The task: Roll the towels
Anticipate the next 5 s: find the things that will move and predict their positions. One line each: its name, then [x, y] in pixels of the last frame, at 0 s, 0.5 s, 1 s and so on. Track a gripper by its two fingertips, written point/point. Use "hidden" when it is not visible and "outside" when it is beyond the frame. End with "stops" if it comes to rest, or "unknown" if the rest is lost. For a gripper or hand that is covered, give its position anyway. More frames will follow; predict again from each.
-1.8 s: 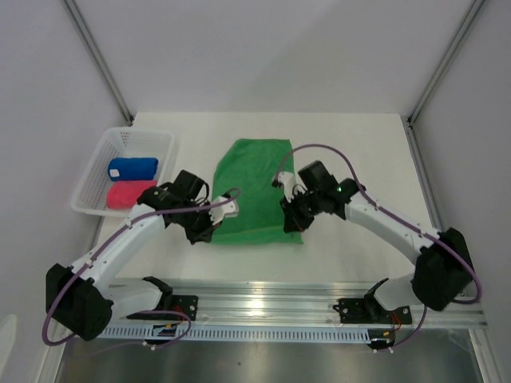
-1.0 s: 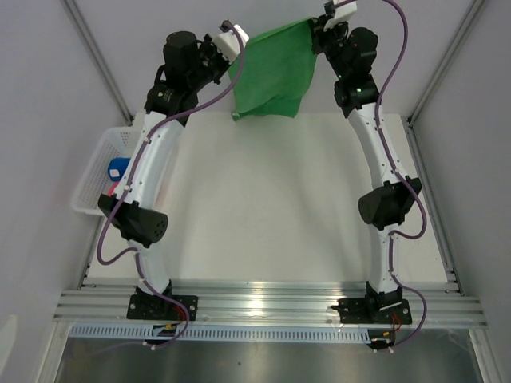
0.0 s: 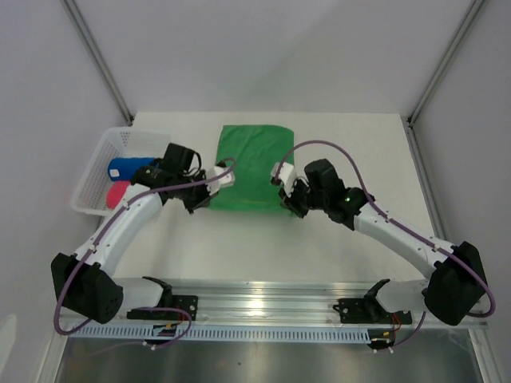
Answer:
green towel: [253, 169] [254, 182] [255, 195] [256, 192] [254, 183] [252, 180] [253, 179] [253, 178] [250, 183] [246, 199] [245, 220]
robot's left gripper: [208, 204]/[208, 204] [201, 259]/[201, 259] [210, 236]/[210, 236] [219, 181]/[219, 181] [213, 165]/[213, 165] [213, 156]/[213, 156] [217, 155]/[217, 155] [217, 154]/[217, 154] [216, 162]/[216, 162] [213, 185]/[213, 185] [210, 206]/[210, 206]
robot's right gripper: [282, 204]/[282, 204] [282, 252]/[282, 252] [284, 227]/[284, 227] [285, 167]/[285, 167] [279, 156]/[279, 156] [279, 150]/[279, 150] [282, 154]/[284, 153] [288, 151]/[289, 151] [287, 157]/[287, 157] [288, 184]/[288, 184] [289, 193]/[289, 193]

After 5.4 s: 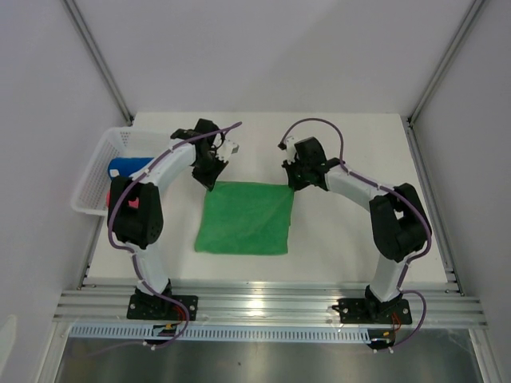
green towel: [245, 219] [245, 208] [245, 206] [241, 187] [235, 154] [235, 143] [247, 150] [253, 90] [257, 99] [254, 148] [248, 198]
robot's left gripper: [211, 189]/[211, 189] [210, 174]/[210, 174] [213, 175]/[213, 175] [209, 171]/[209, 171] [176, 105]/[176, 105] [153, 103]/[153, 103] [180, 70]/[180, 70] [194, 41]/[194, 41] [202, 57]/[202, 57] [199, 159]/[199, 159] [197, 233]/[197, 233]
robot's right gripper: [290, 185]/[290, 185] [290, 175]/[290, 175] [291, 180]/[291, 180] [287, 171]/[287, 171] [302, 115]/[302, 115] [322, 96]/[322, 96] [312, 56]/[312, 56] [314, 20]/[314, 20] [318, 51]/[318, 51] [301, 165]/[301, 165] [289, 240]/[289, 240]

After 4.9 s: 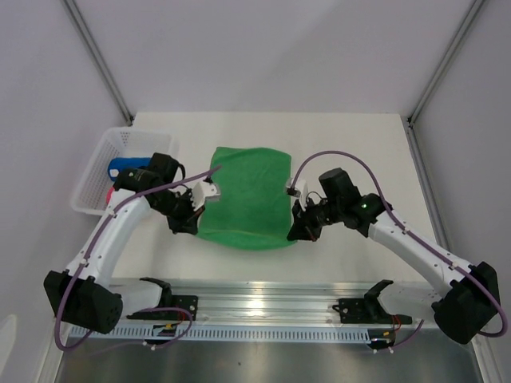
green towel: [248, 199] [249, 193] [250, 188] [251, 182] [252, 183] [252, 184] [252, 184] [252, 184] [252, 186] [251, 187] [249, 181]
robot's left gripper: [197, 232]/[197, 232] [199, 236]/[199, 236] [209, 179]/[209, 179] [213, 152]/[213, 152] [208, 147]/[216, 153] [203, 152]/[215, 161] [206, 211]/[209, 226] [211, 205]/[212, 220] [213, 214]/[213, 214] [210, 222]/[210, 222] [205, 166]/[205, 166]
robot's right gripper: [288, 237]/[288, 237] [287, 237]/[287, 237] [287, 170]/[287, 170] [292, 147]/[292, 147] [290, 147]/[293, 146] [298, 144]/[313, 144] [294, 202]/[309, 204] [288, 208]/[300, 211] [292, 214]/[293, 215] [292, 217]/[292, 217] [292, 176]/[292, 176]

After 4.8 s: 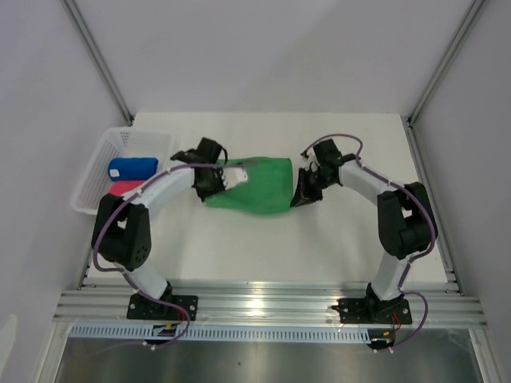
green towel: [251, 185] [246, 172] [250, 146] [255, 129] [253, 182] [245, 218] [242, 220] stops
robot's left gripper: [210, 198]/[210, 198] [191, 150]/[191, 150] [194, 140]/[194, 140] [206, 103]/[206, 103] [206, 205]/[206, 205] [196, 254]/[196, 255] [187, 245]/[190, 269] [198, 180]/[209, 189] [205, 180]/[214, 185] [204, 190]/[213, 194] [207, 188]/[212, 190]
robot's right gripper: [292, 205]/[292, 205] [300, 154]/[300, 154] [305, 139]/[305, 139] [310, 103]/[310, 103] [299, 211]/[299, 211] [286, 248]/[298, 248] [287, 180]/[297, 178] [283, 187]/[289, 185] [282, 188]/[286, 187] [282, 190]/[286, 189] [282, 192]/[284, 192]

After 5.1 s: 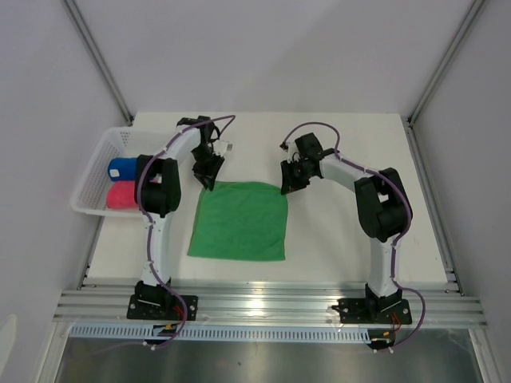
green towel: [240, 221] [240, 221] [240, 219] [239, 210] [239, 202] [239, 197] [240, 201] [240, 203] [240, 203] [241, 203] [246, 206]
robot's left gripper: [209, 189]/[212, 190] [212, 187]/[212, 187] [208, 178]/[208, 178] [205, 166]/[205, 166] [204, 158]/[204, 158] [204, 150]/[204, 150] [206, 160]/[206, 160] [196, 158]/[208, 163] [189, 192]/[198, 196] [190, 225]/[196, 229] [193, 199]/[201, 205]
robot's right gripper: [282, 193]/[285, 192] [284, 194]/[284, 194] [285, 191]/[285, 191] [287, 181]/[287, 181] [285, 175]/[285, 175] [286, 166]/[286, 166] [286, 171]/[286, 171] [286, 168]/[295, 167] [277, 175]/[281, 175] [282, 189]/[283, 189] [289, 212]/[292, 212]

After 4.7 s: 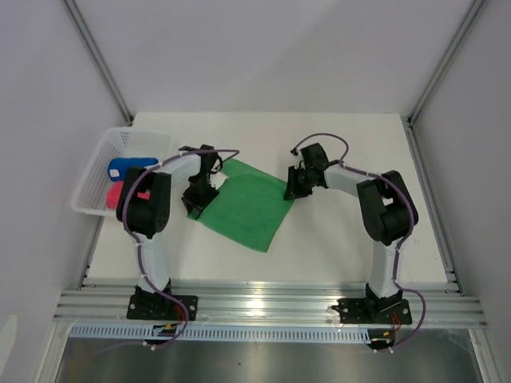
green towel: [242, 204] [250, 208] [250, 208] [252, 210] [252, 214] [252, 214] [258, 209] [261, 205] stops
robot's left gripper: [191, 213]/[197, 218] [192, 187]/[202, 195] [200, 207]/[206, 213] [207, 184]/[213, 190] [212, 173]/[218, 181] [223, 225]/[227, 233] [220, 230]/[224, 238] [214, 231]/[209, 249] [228, 228]/[219, 245] [231, 232]/[222, 247] [226, 241]/[226, 241]
robot's right gripper: [285, 199]/[286, 199] [287, 207]/[292, 206] [289, 197]/[293, 197] [291, 217]/[294, 217] [288, 194]/[293, 194] [270, 176]/[270, 176] [280, 170]/[280, 170] [303, 173]/[311, 174] [305, 235]/[313, 236] [296, 233]/[304, 235] [298, 221]/[308, 221]

